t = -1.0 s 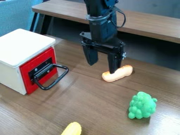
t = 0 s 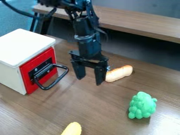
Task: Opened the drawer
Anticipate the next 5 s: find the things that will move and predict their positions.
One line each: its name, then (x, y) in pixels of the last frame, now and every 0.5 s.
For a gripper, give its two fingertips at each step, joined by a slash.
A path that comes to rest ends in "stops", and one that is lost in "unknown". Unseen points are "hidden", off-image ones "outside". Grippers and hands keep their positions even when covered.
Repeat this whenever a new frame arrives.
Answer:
wooden drawer with red front and black handle: (25, 65) (25, 65) (25, 65) (25, 65) (25, 65) (33, 67) (46, 72) (50, 74) (52, 75) stops
black robot gripper: (81, 79)/(99, 85) (66, 77)/(84, 85) (56, 73)/(74, 81) (49, 79)/(65, 87) (53, 88)/(68, 95) (65, 94)/(79, 102) (80, 100)/(93, 110) (85, 102)/(97, 113) (87, 104)/(99, 116) (84, 97)/(98, 108) (86, 84)/(101, 94)

